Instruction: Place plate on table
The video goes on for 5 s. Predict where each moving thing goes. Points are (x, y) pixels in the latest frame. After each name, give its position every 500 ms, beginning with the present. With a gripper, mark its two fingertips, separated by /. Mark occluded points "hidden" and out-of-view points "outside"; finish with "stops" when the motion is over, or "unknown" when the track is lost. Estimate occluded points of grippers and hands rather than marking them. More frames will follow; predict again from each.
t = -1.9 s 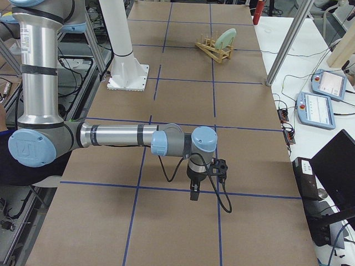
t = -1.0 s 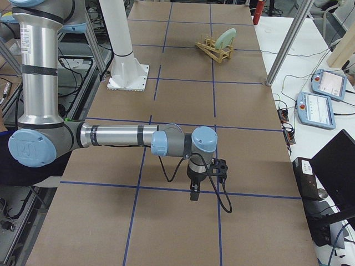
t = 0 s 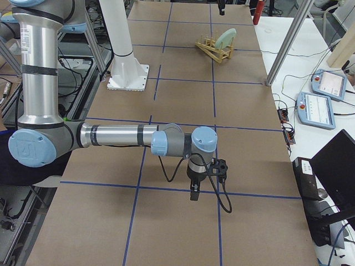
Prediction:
pale green plate: (226, 39) (226, 39) (226, 39) (226, 39) (226, 37) (225, 35) (228, 23) (228, 16) (220, 22) (211, 28) (205, 36)
robot's left gripper: (221, 17)/(222, 17) (222, 29)/(227, 26) (224, 34)/(230, 31) (227, 36)/(230, 34) (229, 34)/(229, 34) (228, 29)/(228, 28) (233, 14)/(233, 13) (232, 3)/(233, 2) (227, 3)/(227, 3) (211, 27)/(211, 27) (204, 39)/(204, 39)

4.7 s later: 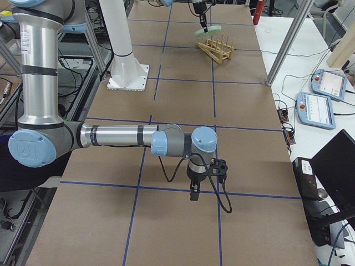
pale green plate: (208, 31) (203, 40) (198, 49) (193, 58) (192, 60) stops
robot's left gripper: (206, 33)/(206, 34) (201, 44)/(201, 44) (191, 57)/(191, 57) (185, 64)/(185, 65) (186, 65)/(183, 70) (187, 58)/(181, 67) (201, 38)/(195, 45) (214, 13)/(210, 18) outside/(208, 5) (202, 0)/(199, 4) outside/(198, 1)

